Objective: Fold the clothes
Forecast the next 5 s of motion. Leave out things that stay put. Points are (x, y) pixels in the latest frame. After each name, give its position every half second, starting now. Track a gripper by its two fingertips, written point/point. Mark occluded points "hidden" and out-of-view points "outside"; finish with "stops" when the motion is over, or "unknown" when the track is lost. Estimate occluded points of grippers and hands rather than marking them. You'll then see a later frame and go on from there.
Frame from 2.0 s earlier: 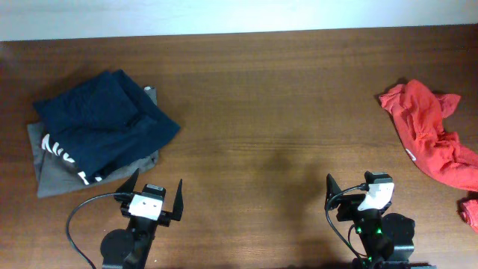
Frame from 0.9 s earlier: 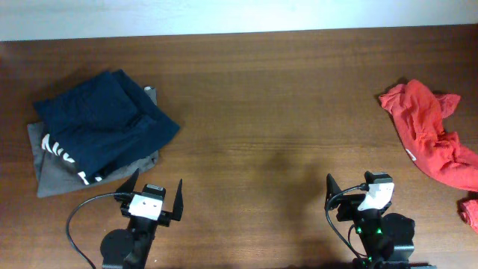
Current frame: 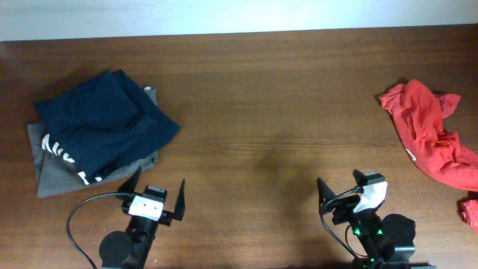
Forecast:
red T-shirt with white logo: (435, 140) (435, 140) (435, 140) (435, 140) (435, 140) (436, 139) (438, 136) (409, 123) (361, 120) (307, 147) (307, 147)
robot's left gripper: (143, 168)/(182, 180) (145, 158)/(188, 178) (153, 112)/(192, 125) (166, 121)/(200, 126) (166, 120)/(200, 125) (166, 119)/(200, 124) (166, 120)/(200, 125) (168, 96)/(202, 104) (166, 92)/(201, 102) (146, 89)/(186, 98) (175, 107)/(209, 119)
robot's right gripper: (319, 179)/(353, 171) (326, 172)/(362, 152) (327, 128)/(361, 131) (393, 91)/(423, 112) (409, 113)/(430, 134) (408, 129)/(420, 140) (425, 122)/(425, 123) (439, 72)/(439, 72) (375, 71)/(376, 71) (283, 95)/(298, 88) (359, 104)/(386, 117)

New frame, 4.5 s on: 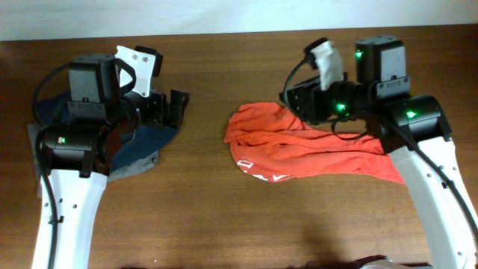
red T-shirt with white logo: (307, 147) (307, 147) (307, 147) (307, 147) (304, 146) (293, 143) (291, 142) (291, 142) (285, 140) stops
robot's left gripper: (146, 89)/(186, 98) (175, 107)/(209, 119) (216, 120)/(232, 130) (230, 132)/(242, 141) (230, 130)/(230, 130) (220, 107)/(220, 107) (212, 114)/(226, 126) (207, 120)/(220, 131) (197, 124)/(209, 133) (193, 105)/(212, 118) (190, 110)/(208, 121)
robot's right gripper: (283, 95)/(298, 88) (359, 104)/(386, 117) (357, 114)/(383, 128) stops

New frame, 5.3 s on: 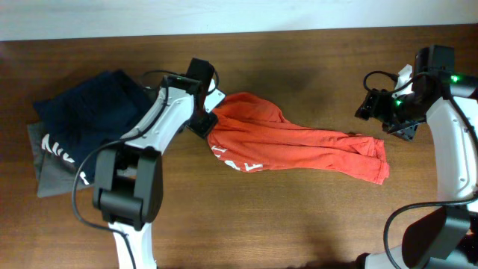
red T-shirt with white logo: (285, 140) (285, 140) (267, 137) (222, 125) (222, 125) (222, 125) (226, 124) (242, 137) (258, 151) (249, 158) (266, 158)
robot's left gripper: (191, 121)/(207, 132) (198, 120)/(198, 120) (184, 85)/(184, 85) (171, 75)/(171, 75) (171, 76)/(171, 76) (171, 77)/(171, 77) (169, 76)/(169, 76) (142, 58)/(142, 58) (123, 67)/(123, 67) (117, 86)/(117, 86) (124, 67)/(124, 67)
robot's right gripper: (356, 114)/(383, 128) (356, 114)/(383, 128) (358, 109)/(389, 124) (330, 116)/(347, 125) (274, 112)/(293, 111) (286, 118)/(289, 118) (298, 107)/(298, 107) (391, 91)/(391, 91) (469, 99)/(469, 99) outside outside

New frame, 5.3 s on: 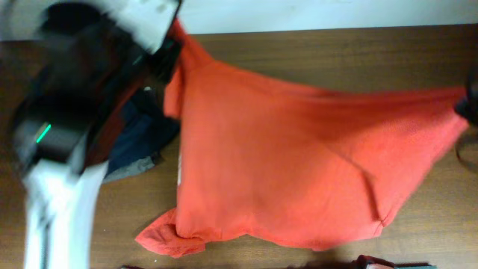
red T-shirt with white logo: (288, 155) (282, 146) (278, 139) stops
robot's left gripper: (176, 20)/(176, 20) (206, 6)/(225, 16) (171, 11)/(211, 27) (134, 43)/(184, 60) (146, 86)/(191, 93) (162, 119)/(200, 126) (166, 103)/(204, 109) (168, 112)/(205, 117) (171, 116)/(207, 121) (170, 109)/(206, 114) (168, 114)/(204, 119)
robot's right gripper: outside (423, 46)/(429, 50) (411, 64)/(436, 78) (410, 72)/(437, 87) (391, 113)/(419, 129) (352, 169)/(374, 183) (348, 168)/(369, 181) (350, 167)/(370, 183) (355, 177)/(376, 195) (352, 176)/(374, 193) (356, 185)/(376, 206)

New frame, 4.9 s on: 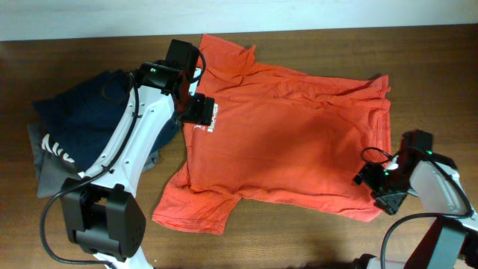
red T-shirt with white logo: (278, 139) (278, 139) (291, 144) (297, 147) (297, 147) (297, 147) (297, 147) (297, 147) (297, 140) (291, 134) (288, 132)
robot's left gripper: (169, 113)/(205, 118) (167, 119)/(203, 124) (166, 123)/(202, 128) (169, 113)/(205, 119) (203, 82)/(227, 92) (206, 75)/(224, 84) (212, 74)/(222, 79) (218, 75)/(218, 75) (226, 28)/(226, 28) (222, 15)/(225, 17) (179, 56)/(207, 60)
robot's right gripper: (354, 184)/(375, 204) (352, 199)/(367, 218) (389, 206)/(389, 206) (410, 189)/(415, 199) (370, 153)/(378, 162) (339, 148)/(349, 155) (341, 147)/(352, 154) (342, 147)/(353, 154) (342, 147)/(354, 155) (344, 147)/(357, 155) (344, 149)/(358, 157)

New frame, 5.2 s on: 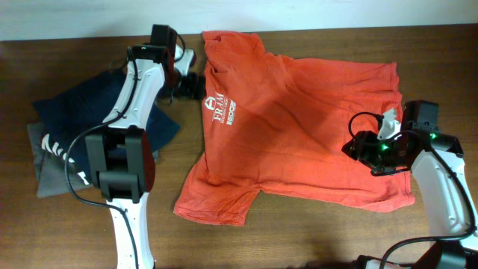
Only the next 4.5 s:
red T-shirt with white logo: (288, 132) (288, 132) (288, 132) (288, 132) (288, 133) (288, 134) (288, 134) (292, 137) (296, 138) (296, 138)
robot's left gripper: (180, 96)/(206, 97) (174, 141)/(193, 141) (168, 155)/(193, 157) (177, 183)/(199, 183) (188, 198)/(188, 198) (180, 197)/(180, 197) (172, 212)/(172, 212) (165, 211)/(177, 210) (167, 173)/(191, 172) (181, 149)/(200, 150)
robot's right gripper: (343, 148)/(359, 158) (344, 149)/(362, 162) (367, 150)/(384, 168) (376, 155)/(395, 175) (383, 160)/(394, 171) (383, 175)/(384, 176) (399, 182)/(400, 183) (419, 187)/(420, 189) (404, 144)/(407, 149) (357, 136)/(363, 141)

